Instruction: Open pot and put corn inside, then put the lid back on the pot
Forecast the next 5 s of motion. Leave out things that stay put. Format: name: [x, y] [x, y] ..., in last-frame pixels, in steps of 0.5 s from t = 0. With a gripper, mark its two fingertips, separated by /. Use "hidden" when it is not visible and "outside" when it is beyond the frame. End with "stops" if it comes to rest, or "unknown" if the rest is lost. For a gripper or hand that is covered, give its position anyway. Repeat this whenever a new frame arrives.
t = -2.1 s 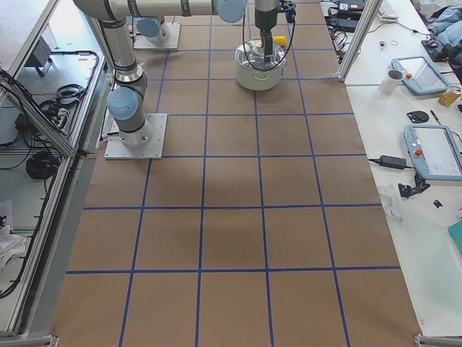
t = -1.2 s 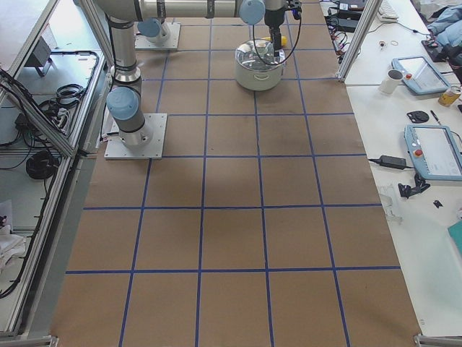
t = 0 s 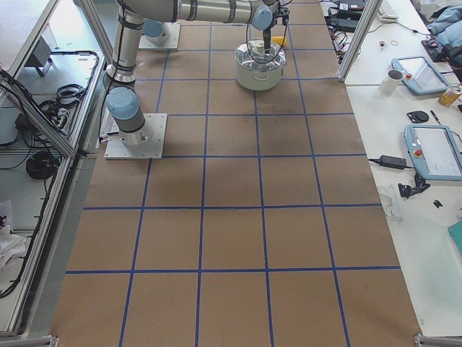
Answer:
glass pot lid: [260, 55] [260, 55] [260, 55] [261, 61] [262, 75] [264, 88] [261, 102] [261, 106] stops
yellow corn cob: [275, 41] [275, 41] [275, 41] [274, 40] [272, 38] [270, 36] [263, 30] hidden hidden hidden [254, 59]
robot's left gripper: [271, 16]/[274, 24] [270, 25]/[273, 33] [269, 31]/[272, 39] [269, 34]/[271, 41] [268, 37]/[270, 44] [268, 38]/[270, 42] [264, 21]/[267, 25] [264, 15]/[266, 18] [261, 30]/[262, 33] [255, 50]/[256, 54] [254, 58]/[254, 62]
robot's right gripper: [267, 42]/[267, 54] [263, 43]/[263, 53] [262, 45]/[262, 52] [264, 41]/[264, 48] [269, 44]/[269, 52] [269, 70]/[271, 79] [264, 91]/[267, 100] stops

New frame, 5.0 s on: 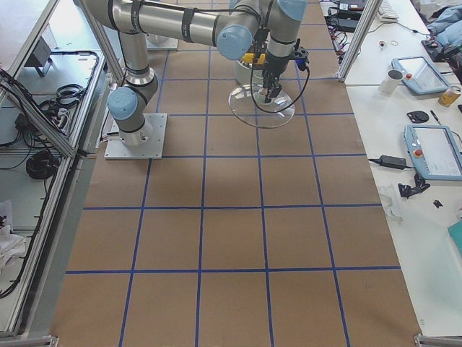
glass pot lid: [261, 106] [262, 106] [263, 104] [263, 100] [265, 82] [266, 61] [266, 48] [263, 48] [262, 49] stops
robot's left gripper: [254, 58]/[254, 62] [254, 59]/[254, 65] [257, 49]/[258, 59] [263, 23]/[263, 33] outside/[264, 6] outside outside stops
robot's right gripper: [265, 93]/[267, 102] [266, 92]/[268, 102] [266, 92]/[268, 101] [267, 88]/[269, 97] [272, 66]/[274, 74] [275, 45]/[275, 52] [268, 37]/[267, 44] [265, 39]/[265, 47] stops

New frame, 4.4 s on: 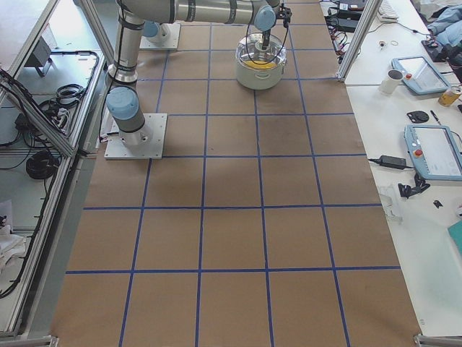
robot's right gripper: [265, 42]/[264, 49] [264, 42]/[264, 50] [264, 42]/[264, 50] [264, 43]/[264, 50] [265, 42]/[265, 51] [267, 39]/[267, 50] [273, 42]/[274, 54] [263, 42]/[265, 57] [259, 46]/[262, 61] stops

